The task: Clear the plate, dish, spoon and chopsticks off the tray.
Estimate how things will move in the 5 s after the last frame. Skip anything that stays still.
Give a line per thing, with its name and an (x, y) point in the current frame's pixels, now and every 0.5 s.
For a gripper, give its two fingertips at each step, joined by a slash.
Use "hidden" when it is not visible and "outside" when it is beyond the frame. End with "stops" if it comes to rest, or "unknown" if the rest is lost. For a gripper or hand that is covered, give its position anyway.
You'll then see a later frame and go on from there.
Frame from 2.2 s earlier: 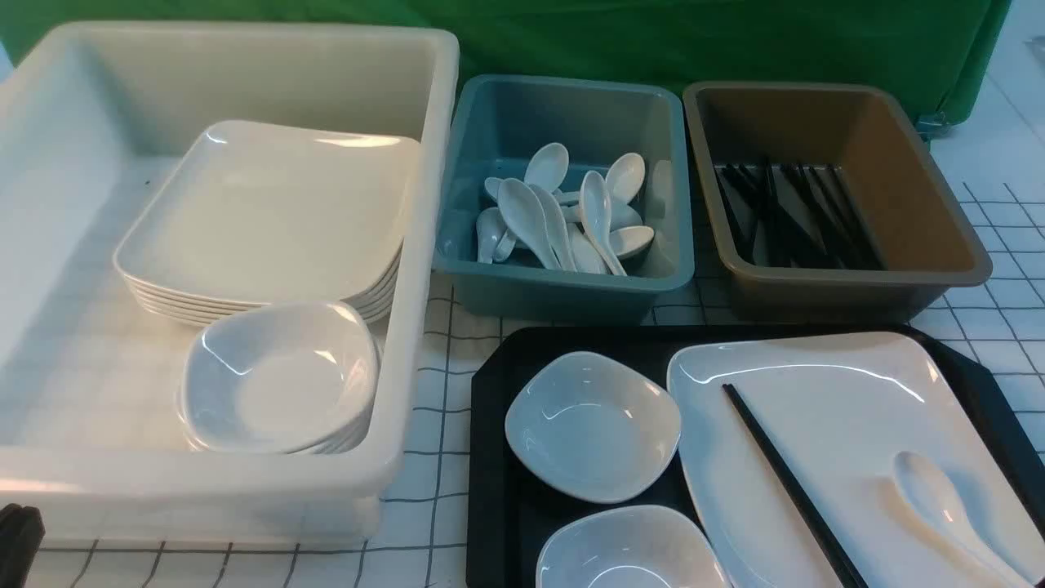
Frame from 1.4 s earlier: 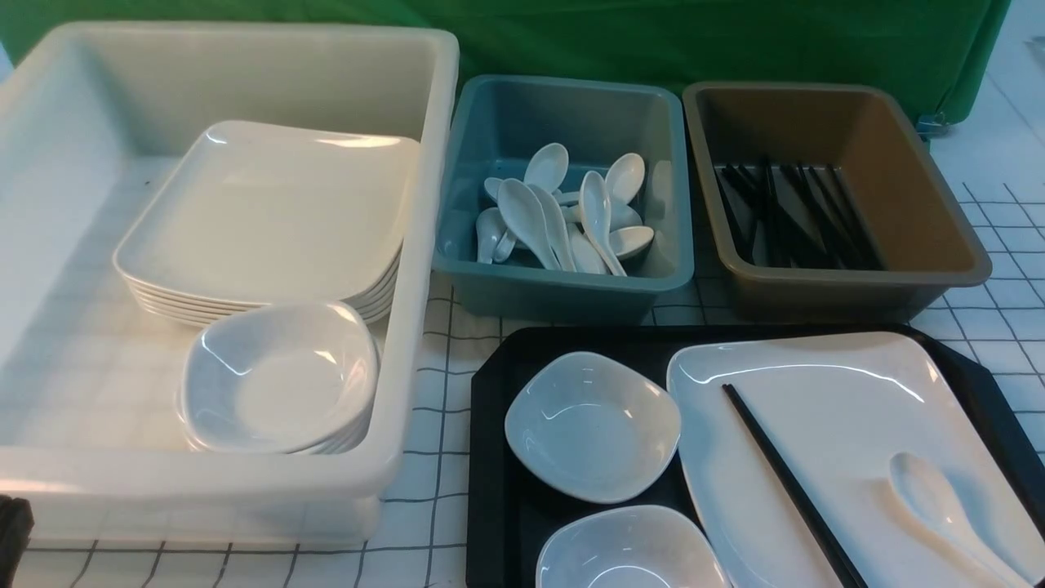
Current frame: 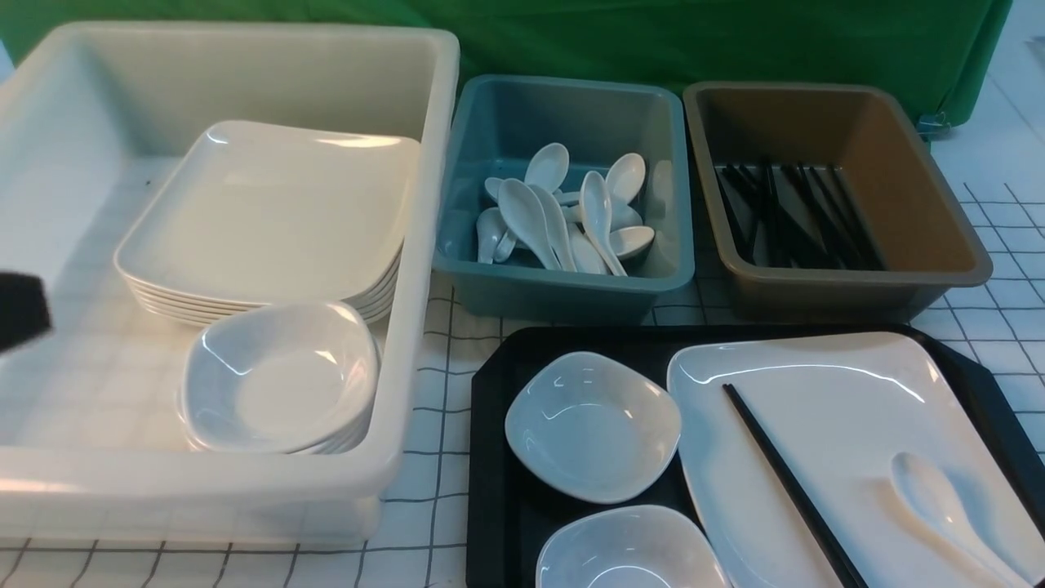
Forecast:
black chopsticks: (798, 493) (798, 493) (798, 493) (828, 366) (858, 238) (888, 111) (817, 167) (761, 212) stops
white spoon: (957, 516) (957, 516) (957, 516) (957, 516) (957, 516) (957, 516) (957, 516) (947, 491) (899, 366) (850, 241) (748, 114)
left gripper: (49, 325)/(41, 281) (313, 322)/(318, 286) (549, 516)/(563, 483) (581, 453)/(597, 419) (613, 390)/(630, 354) (645, 327)/(663, 289) (615, 404)/(635, 367) (588, 452)/(609, 417) (575, 387)/(594, 354) (561, 322)/(579, 291) (515, 236)/(528, 204)
right gripper: outside (903, 521)/(887, 485) (803, 541)/(766, 479) (825, 399)/(792, 345) (847, 256)/(818, 212) (869, 114)/(844, 78) (914, 219)/(890, 165) (941, 292)/(918, 225) (892, 239)/(870, 181) (843, 186)/(822, 137) (733, 115)/(714, 80)

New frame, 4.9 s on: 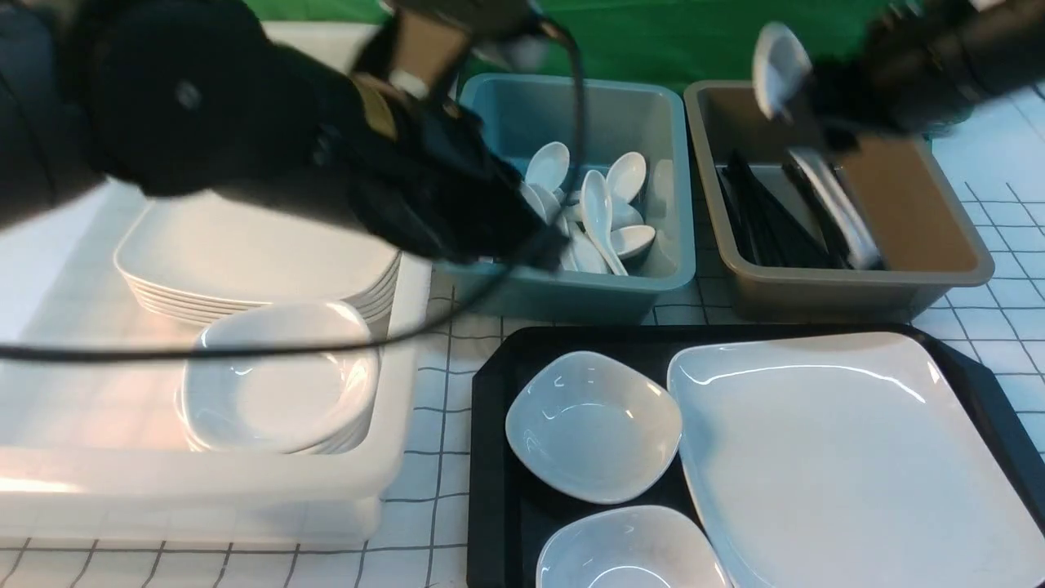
white spoon: (812, 140) (636, 136) (596, 222) (596, 222) (596, 222) (596, 222) (596, 222) (596, 222) hidden hidden hidden
small white dish: (632, 568) (632, 568) (632, 568) (632, 568) (633, 567) (639, 559) (645, 550) (625, 446) (544, 259) (363, 312) (242, 357)
left gripper: (550, 269)/(567, 240) (536, 302)/(554, 270) (641, 488)/(670, 461) (632, 568)/(666, 548) (581, 570)/(636, 574) (610, 552)/(654, 548) (640, 534)/(672, 521) (605, 419)/(633, 395) (464, 226)/(495, 192) (291, 296)/(303, 269) (156, 339)/(155, 315)
right gripper: (803, 144)/(784, 101) (641, 92)/(627, 46) (698, 148)/(689, 81) (935, 333)/(920, 300) (1018, 540)/(1003, 499) (1020, 535)/(1007, 495) (1022, 530)/(1010, 491) (1005, 476)/(995, 434) (929, 368)/(913, 319) (730, 349)/(669, 288) (601, 332)/(512, 261)

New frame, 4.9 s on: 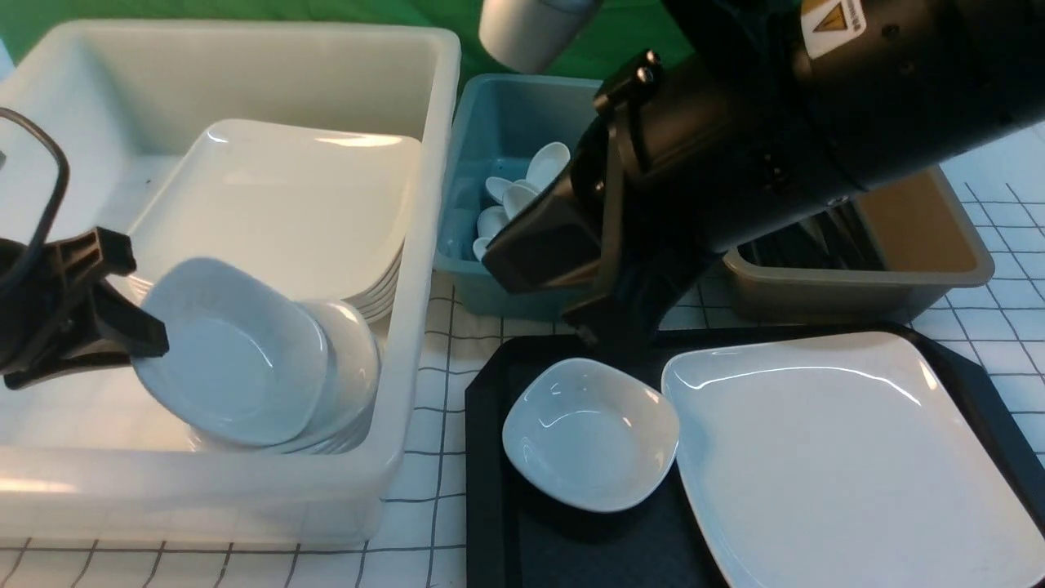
small white dish: (230, 351) (276, 373) stops
small white dish: (589, 434) (589, 434) (589, 434) (589, 434) (598, 431) (588, 420) (600, 260) (244, 230) (263, 332) (273, 358) (276, 367)
left gripper: (165, 348)/(162, 325) (133, 313)/(136, 287) (518, 497)/(563, 489) (638, 554)/(706, 575) (642, 565)/(694, 584) (655, 564)/(695, 582) (682, 420)/(720, 398) (379, 323)/(404, 292) (387, 390)/(406, 362) (386, 354)/(419, 310) (548, 323)/(582, 286)
right gripper: (585, 335)/(490, 265) (646, 324)/(573, 251) (885, 369)/(850, 325) (1002, 412)/(963, 349) (919, 403)/(903, 366) (884, 402)/(868, 366) (959, 202)/(954, 154) (784, 199)/(773, 153) (604, 243)/(593, 198) (666, 223)/(649, 181) (883, 212)/(869, 165)

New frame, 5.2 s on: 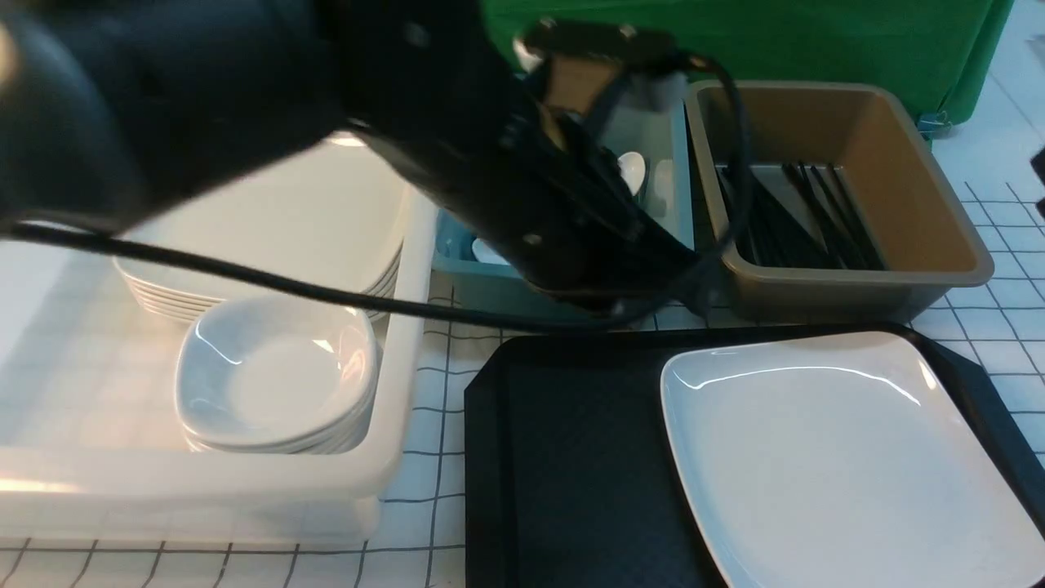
white square plate: (852, 477) (852, 477) (852, 477) (837, 459) (821, 442) (799, 416) (763, 365) (690, 263) (464, 113) (193, 76) (230, 133)
left gripper: (689, 314)/(720, 291) (714, 394)/(772, 363) (717, 412)/(761, 385) (710, 367)/(764, 346) (703, 322)/(767, 306) (698, 271)/(772, 258) (696, 209)/(776, 191) (686, 183)/(767, 163) outside outside (71, 121)/(79, 105)
right gripper: (1040, 212)/(1032, 160) outside outside outside outside outside outside outside outside (690, 93)/(673, 49) (613, 62)/(595, 17)

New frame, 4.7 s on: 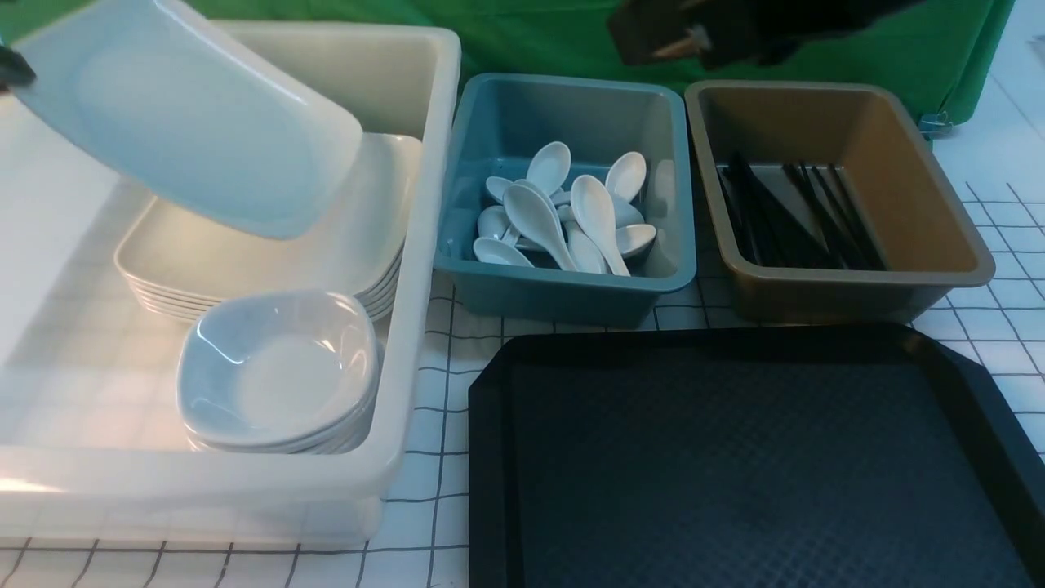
white square plate: (188, 113) (258, 147) (266, 170) (273, 207) stops
left gripper: (26, 87)/(33, 70) (101, 144)/(109, 129) (118, 203)/(129, 186) (162, 224)/(157, 175) (137, 51)/(134, 23) (31, 122)/(31, 70) outside outside outside outside (17, 519)/(4, 508)
right gripper: (625, 64)/(609, 20) (604, 60)/(586, 15) (611, 82)/(591, 38) (607, 88)/(588, 44) (784, 28)/(764, 3) outside outside outside outside outside outside

